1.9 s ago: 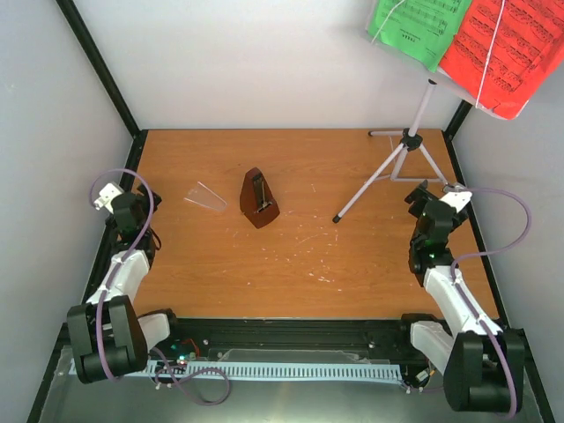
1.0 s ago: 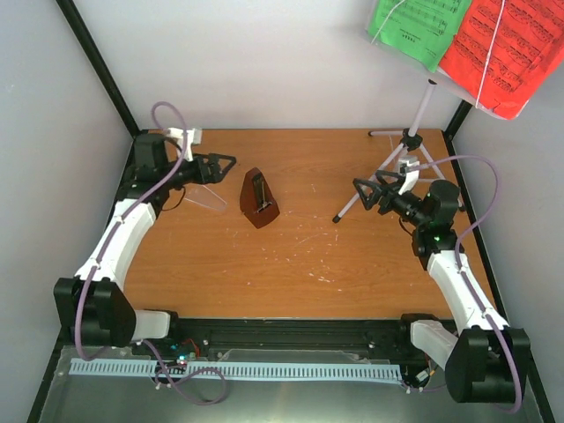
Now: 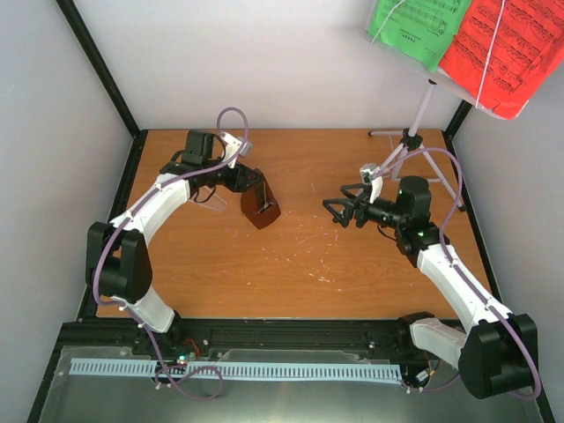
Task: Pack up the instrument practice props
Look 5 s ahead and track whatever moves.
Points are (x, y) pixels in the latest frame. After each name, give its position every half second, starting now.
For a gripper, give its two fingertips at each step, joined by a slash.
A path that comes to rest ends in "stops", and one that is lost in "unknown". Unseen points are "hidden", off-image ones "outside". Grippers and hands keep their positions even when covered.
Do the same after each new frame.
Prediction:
brown wooden metronome: (260, 200) (272, 211) (292, 229) (298, 234) (298, 234) (297, 233) (296, 233) (295, 234) (294, 247) (292, 256) (292, 257)
robot's left gripper: (251, 172)/(262, 179) (262, 180)/(268, 186) (299, 207)/(304, 222) (284, 184)/(298, 208) (259, 215)/(278, 214) (252, 175)/(275, 177) (238, 150)/(266, 160) (235, 146)/(265, 160) (237, 157)/(266, 171) stops
robot's right gripper: (324, 202)/(341, 189) (319, 205)/(336, 192) (330, 205)/(352, 199) (331, 209)/(353, 209) (317, 238)/(336, 239) (296, 245)/(311, 241) (300, 230)/(321, 211) (282, 211)/(293, 192) (284, 231)/(292, 213) (283, 254)/(294, 234) (281, 255)/(294, 229)

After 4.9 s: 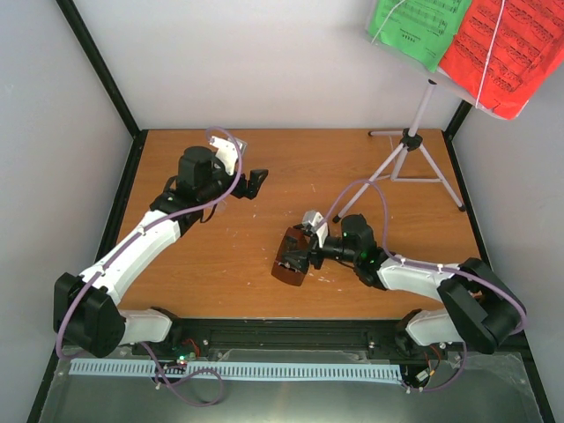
robot's left gripper: (238, 158)/(266, 172) (239, 159)/(267, 174) (240, 160)/(268, 175) (240, 160)/(268, 175) (241, 160)/(268, 175) (253, 164)/(276, 180) (289, 198)/(300, 211) (289, 212)/(297, 222) (283, 211)/(291, 224) (287, 219)/(292, 228) (289, 224)/(294, 230)
robot's right gripper: (281, 255)/(293, 229) (282, 253)/(296, 227) (285, 249)/(298, 225) (285, 247)/(297, 226) (286, 246)/(296, 228) stops

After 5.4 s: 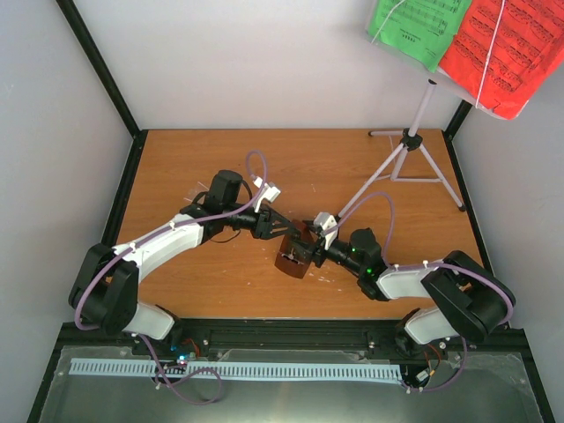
robot's left gripper: (290, 224)/(294, 230) (290, 225)/(294, 230) (290, 225)/(294, 230) (285, 215)/(294, 229) (285, 214)/(299, 233) (293, 229)/(305, 248) (293, 230)/(303, 244) (294, 231)/(302, 243) (289, 222)/(304, 240) (280, 246)/(295, 256) (282, 252)/(296, 260)
robot's right gripper: (289, 240)/(302, 223) (290, 238)/(305, 221) (290, 238)/(306, 220) (289, 238)/(310, 213) (323, 219)/(354, 201) (339, 216)/(374, 208) (339, 216)/(373, 209) (339, 216)/(373, 209) (340, 217)/(373, 210) (333, 226)/(361, 227) (324, 246)/(348, 248)

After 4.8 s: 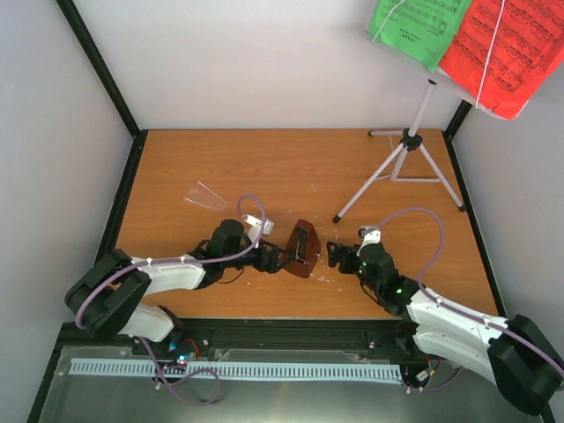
clear plastic metronome cover: (205, 197) (205, 197) (205, 197) (205, 197) hidden hidden hidden hidden hidden (231, 202) (236, 204)
robot's left gripper: (279, 249)/(295, 257) (287, 255)/(299, 265) (259, 228)/(277, 234) (207, 180)/(225, 176) (213, 196)/(230, 194) (224, 205)/(237, 204) (233, 204)/(251, 205) (206, 200)/(227, 199) (216, 203)/(233, 203) (243, 208)/(259, 209) (254, 203)/(269, 204)
robot's right gripper: (328, 243)/(354, 246) (314, 237)/(337, 239) (326, 218)/(354, 218) (336, 214)/(366, 214) (341, 215)/(371, 216) (342, 215)/(373, 217) (346, 215)/(376, 217) (340, 220)/(370, 221) (333, 222)/(362, 219) stops

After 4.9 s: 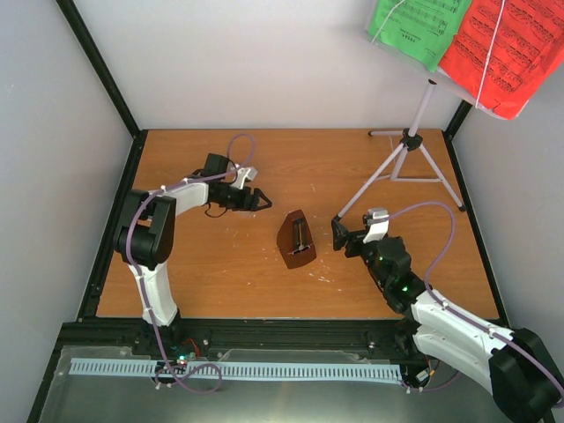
clear plastic metronome cover: (235, 204) (237, 204) (237, 204) (236, 204) (237, 220) (242, 229) (243, 227) (233, 218) (226, 234) hidden hidden
robot's left gripper: (256, 205)/(270, 205) (235, 198)/(248, 200) (232, 202)/(245, 204) (223, 202)/(239, 204) (231, 219)/(247, 221) (240, 228)/(257, 232) (255, 217)/(269, 219) (230, 211)/(247, 212) (229, 226)/(249, 229) (224, 232)/(245, 245) (232, 229)/(246, 243)

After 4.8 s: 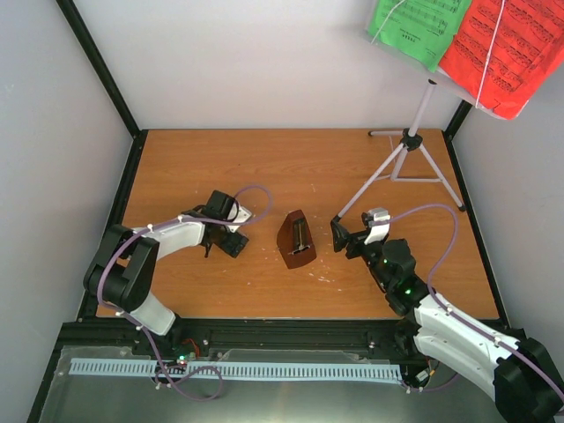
clear plastic metronome cover: hidden hidden (234, 217) (236, 218) hidden hidden hidden hidden (295, 190) (302, 200) (302, 208)
robot's left gripper: (223, 231)/(243, 247) (241, 226)/(249, 233) (246, 202)/(255, 204) (233, 216)/(250, 220) (237, 223)/(249, 227) (242, 225)/(246, 227) (241, 216)/(242, 216) (271, 186)/(272, 186) (288, 213)/(288, 213) (292, 219)/(292, 219) (293, 209)/(292, 222)
robot's right gripper: (333, 221)/(363, 214) (334, 220)/(364, 213) (334, 220)/(363, 213) (333, 221)/(363, 214) (335, 221)/(365, 215) (343, 218)/(375, 215) (351, 216)/(383, 217) (352, 187)/(381, 181) (307, 192)/(319, 170) (299, 192)/(303, 174) (300, 194)/(303, 181)

